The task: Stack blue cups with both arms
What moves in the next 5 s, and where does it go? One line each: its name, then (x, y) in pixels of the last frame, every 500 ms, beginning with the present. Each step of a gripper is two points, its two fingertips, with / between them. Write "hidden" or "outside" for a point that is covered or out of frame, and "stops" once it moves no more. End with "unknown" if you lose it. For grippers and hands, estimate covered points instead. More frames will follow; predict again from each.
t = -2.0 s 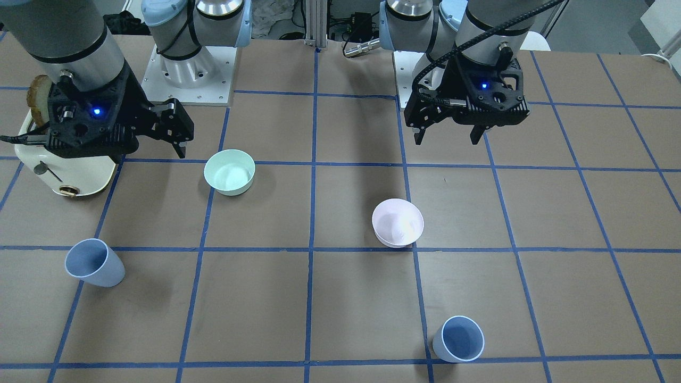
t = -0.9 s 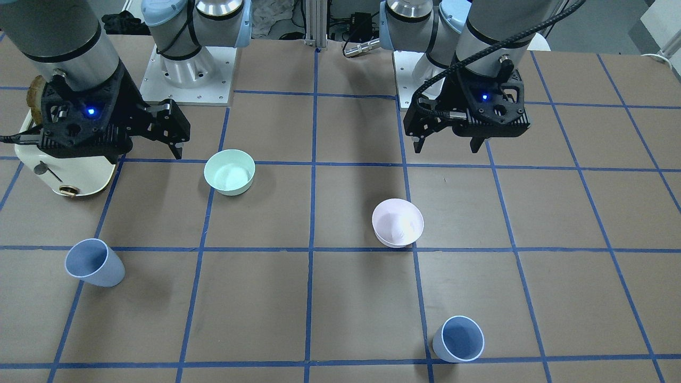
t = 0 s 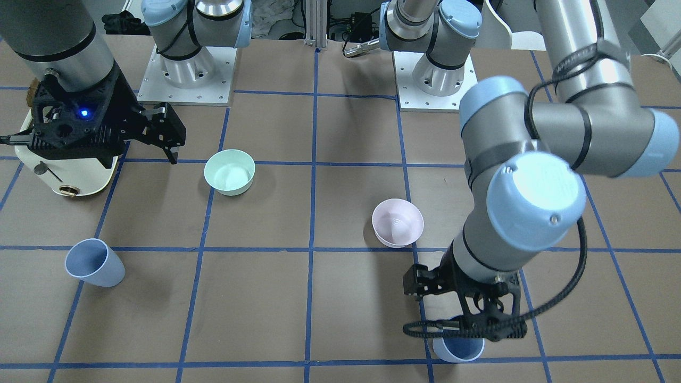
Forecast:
blue cup: (459, 339) (459, 339) (459, 339) (449, 337) (365, 313) (330, 275) (304, 245) stops
robot's left gripper: (471, 293)/(418, 293) (474, 329)/(428, 330) (458, 335)/(431, 336) (436, 335)/(434, 335) (357, 313)/(355, 313) (290, 268)/(288, 268) (287, 244)/(286, 244) (299, 244)/(281, 246) (341, 238)/(292, 239) (412, 188)/(357, 180) (454, 163)/(401, 158)
robot's right gripper: (173, 160)/(114, 164) (173, 160)/(114, 164) (173, 160)/(114, 164) (173, 160)/(114, 164) (173, 160)/(114, 164) (172, 159)/(113, 163) (170, 160)/(111, 163) (170, 159)/(111, 162) (158, 164)/(99, 166) (100, 214)/(47, 211) (80, 252)/(33, 250)

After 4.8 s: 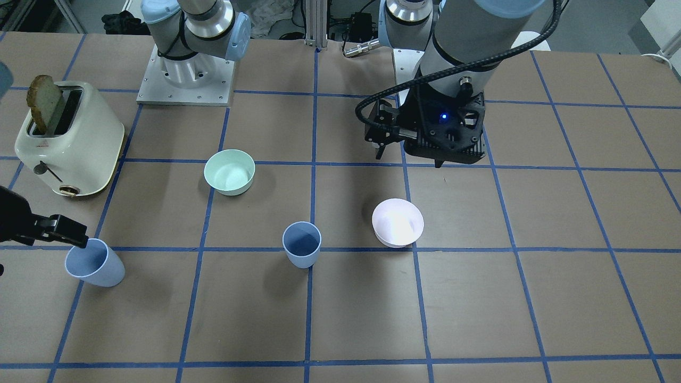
blue cup: (95, 263) (95, 263) (96, 262) (98, 262) (129, 254) (168, 245) (228, 236) (288, 227) (301, 228) (301, 231) (301, 234)
robot's left gripper: (434, 165)/(381, 157) (467, 165)/(415, 161) (473, 163)/(421, 159) (478, 157)/(425, 154) stops
robot's right gripper: (84, 241)/(35, 238) (85, 259)/(40, 259) (96, 259)/(57, 259) (87, 261)/(78, 261) (82, 257)/(79, 257) (157, 244)/(154, 244) (248, 219)/(246, 218) (279, 219)/(277, 219) (281, 225)/(278, 225) (281, 227)/(278, 227) (270, 245)/(235, 241)

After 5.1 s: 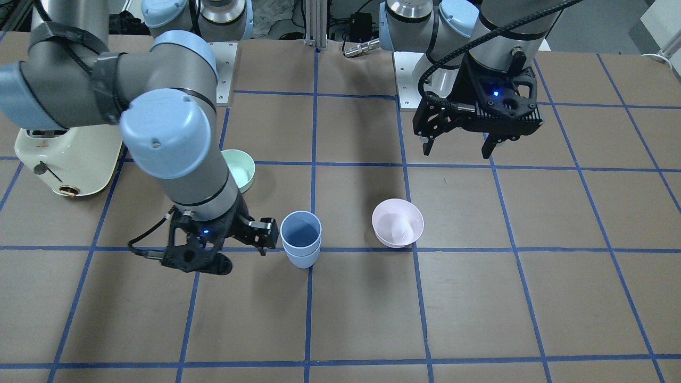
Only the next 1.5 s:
robot's right gripper: (262, 247)/(225, 243) (192, 221)/(139, 220) (180, 145)/(124, 147) (178, 138)/(122, 140)

